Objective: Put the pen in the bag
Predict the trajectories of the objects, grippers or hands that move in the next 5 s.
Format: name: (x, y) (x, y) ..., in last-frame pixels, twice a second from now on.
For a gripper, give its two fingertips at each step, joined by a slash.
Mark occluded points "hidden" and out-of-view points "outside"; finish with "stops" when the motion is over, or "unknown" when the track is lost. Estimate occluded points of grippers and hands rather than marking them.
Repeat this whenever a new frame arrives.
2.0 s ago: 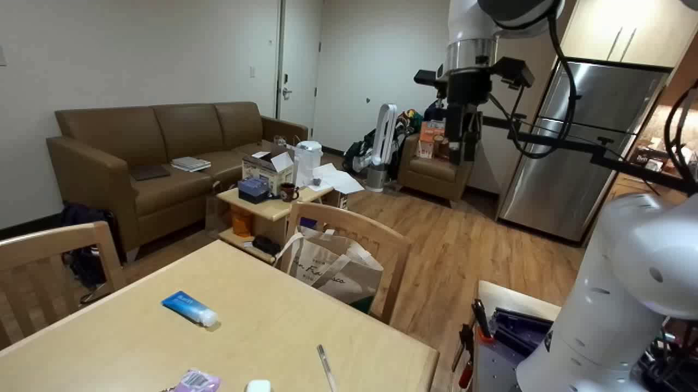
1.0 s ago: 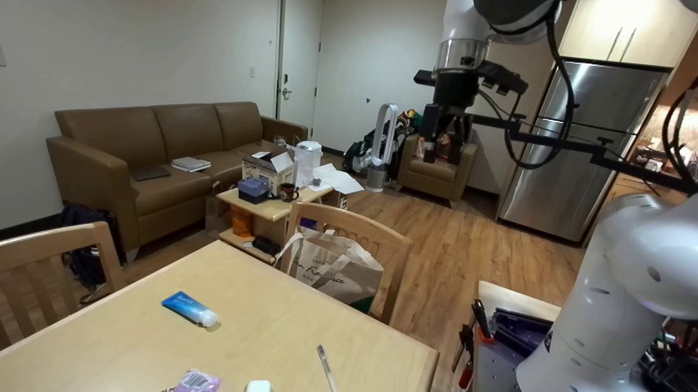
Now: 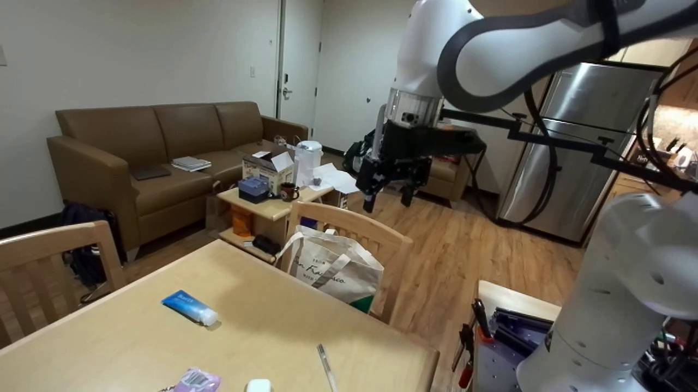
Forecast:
gripper: (403, 206)/(369, 212) (380, 262)/(340, 264) (359, 292)/(320, 295) (335, 312)/(296, 320) (369, 323)/(332, 336) (376, 328)/(339, 342) (380, 314)/(342, 323) (374, 348)/(331, 346) (363, 373)/(320, 366) (363, 373)/(320, 373) (348, 385)/(319, 387)

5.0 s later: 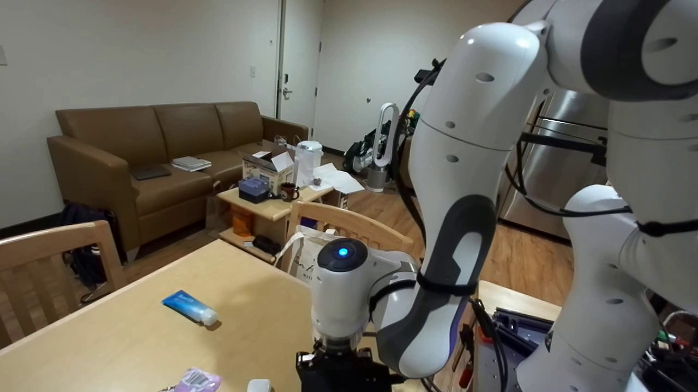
clear ballpoint pen: hidden hidden (340, 363) (350, 326) (359, 288) (368, 264) (377, 264) (382, 249) (380, 244) (376, 253) (374, 253)
gripper: (348, 385)/(319, 387) (330, 387)/(322, 388) (344, 357)/(340, 357) (352, 301)/(348, 300) (356, 289)/(352, 289) (363, 265)/(359, 265) (373, 276)/(369, 278) (387, 235)/(384, 236) (380, 251)/(377, 252) (380, 254)/(377, 255) (373, 262)/(370, 262)

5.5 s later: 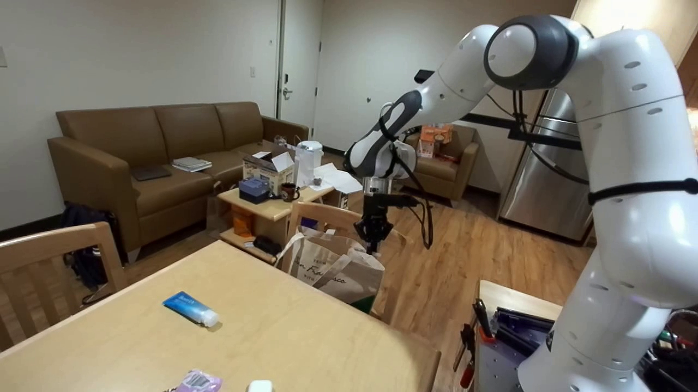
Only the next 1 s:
gripper: (374, 254)/(371, 255) (365, 257)/(359, 256) (365, 243)/(347, 238)

